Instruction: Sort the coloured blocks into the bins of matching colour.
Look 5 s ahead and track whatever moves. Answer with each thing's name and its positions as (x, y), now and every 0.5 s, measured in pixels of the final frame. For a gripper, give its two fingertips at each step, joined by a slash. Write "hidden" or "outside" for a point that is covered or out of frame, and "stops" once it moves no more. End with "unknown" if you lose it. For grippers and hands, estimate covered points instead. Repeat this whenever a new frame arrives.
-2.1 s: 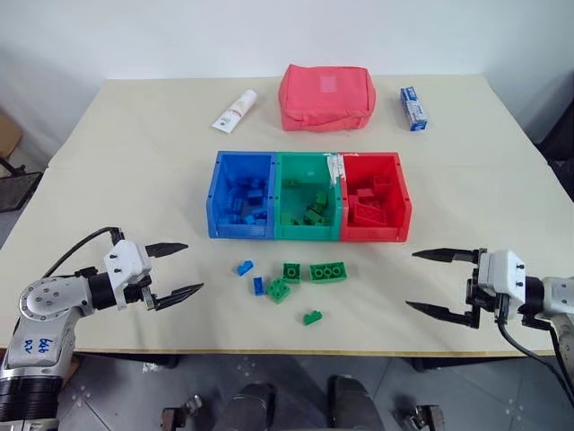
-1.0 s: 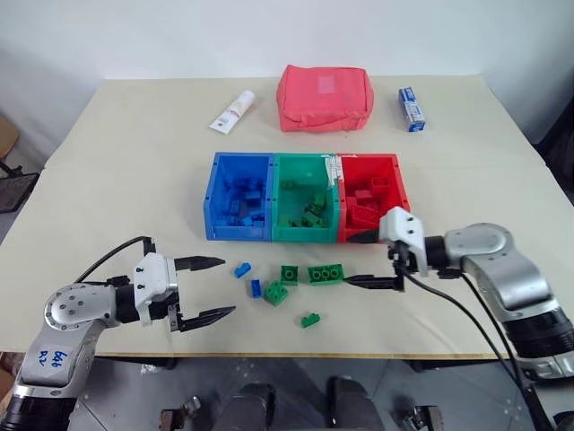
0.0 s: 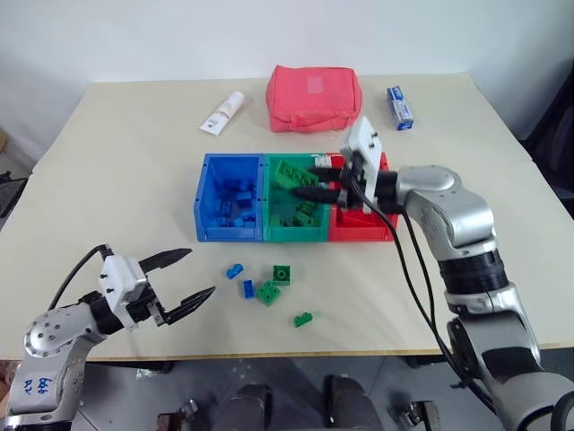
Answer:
long green block: (295, 177) (288, 187) (293, 191) (290, 191) stops
small narrow green block: (303, 319) (303, 319) (303, 319) (302, 319) (300, 314) (297, 249) (298, 193) (300, 203) stops
dark green square block: (282, 275) (282, 275) (281, 275) (280, 276) (281, 276) (280, 277) (280, 277) (279, 276) (280, 271) (286, 259) (298, 215)
left gripper: (192, 250)/(215, 287) (195, 251)/(216, 286) (236, 269)/(243, 314) (236, 279)/(239, 326) (224, 274)/(233, 319) (213, 255)/(229, 295) (195, 240)/(217, 275) (199, 247)/(214, 284) (215, 258)/(225, 297) (213, 257)/(225, 296) (211, 248)/(227, 286)
right gripper: (308, 170)/(291, 190) (333, 176)/(314, 207) (397, 244)/(390, 285) (334, 289)/(338, 339) (298, 300)/(301, 325) (300, 242)/(296, 254) (319, 199)/(312, 226) (340, 240)/(336, 285) (325, 250)/(322, 289) (305, 245)/(297, 272) (306, 199)/(292, 223)

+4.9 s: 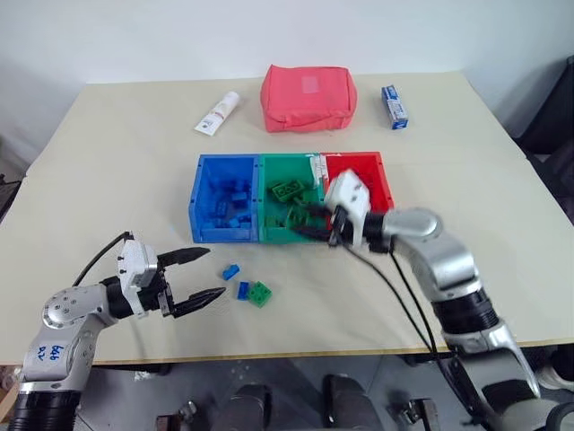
long green block: (288, 190) (288, 190) (287, 190) (291, 190) (295, 190) (300, 189) (300, 189) (298, 189) stops
dark green square block: (297, 218) (304, 204) (305, 205) (309, 205) (313, 205) (317, 205) (317, 205) (315, 205) stops
green square block: (259, 295) (259, 295) (259, 295) (261, 293) (264, 292) (271, 288) (291, 229) (295, 196) (289, 200) (284, 205) (283, 206)
small blue block: (244, 291) (244, 291) (244, 291) hidden hidden hidden hidden (236, 298) (235, 299) (233, 299) hidden
left gripper: (211, 250)/(226, 288) (212, 240)/(231, 275) (182, 258)/(195, 296) (212, 266)/(226, 298) (243, 274)/(257, 299) (274, 278)/(290, 297) (296, 215)/(314, 234) (299, 179)/(323, 204) (263, 223)/(285, 252) (227, 267)/(247, 299) (227, 280)/(244, 300)
right gripper: (305, 207)/(292, 228) (312, 165)/(292, 201) (373, 255)/(378, 301) (372, 261)/(375, 308) (372, 267)/(372, 315) (370, 268)/(365, 316) (396, 238)/(377, 277) (402, 226)/(377, 261) (378, 237)/(364, 279) (353, 247)/(351, 296) (352, 257)/(352, 306)

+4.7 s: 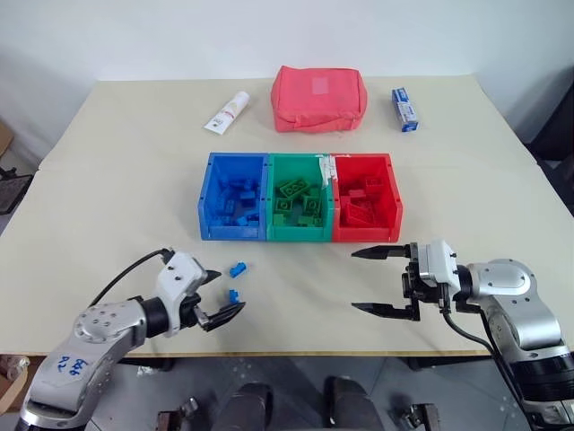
small blue block: (233, 299) hidden hidden hidden hidden (234, 193) (241, 194) (236, 194) (236, 194) (238, 194) hidden
small light blue block: (238, 269) (238, 269) (238, 270) (238, 270) (235, 270) (235, 270) (241, 269) (237, 270) hidden hidden (235, 193)
left gripper: (222, 274)/(246, 303) (231, 285)/(244, 299) (238, 259)/(243, 264) (240, 179)/(244, 182) (229, 171)/(245, 185) (208, 194)/(234, 220) (200, 243)/(220, 277) (233, 257)/(250, 286) (241, 231)/(252, 247) (243, 190)/(254, 201) (216, 191)/(235, 212)
right gripper: (351, 255)/(351, 304) (353, 259)/(352, 308) (361, 252)/(355, 299) (376, 230)/(358, 273) (377, 219)/(356, 262) (370, 225)/(354, 269) (357, 248)/(354, 296) (368, 257)/(364, 304) (378, 243)/(365, 288) (385, 219)/(364, 261) (385, 213)/(364, 255)

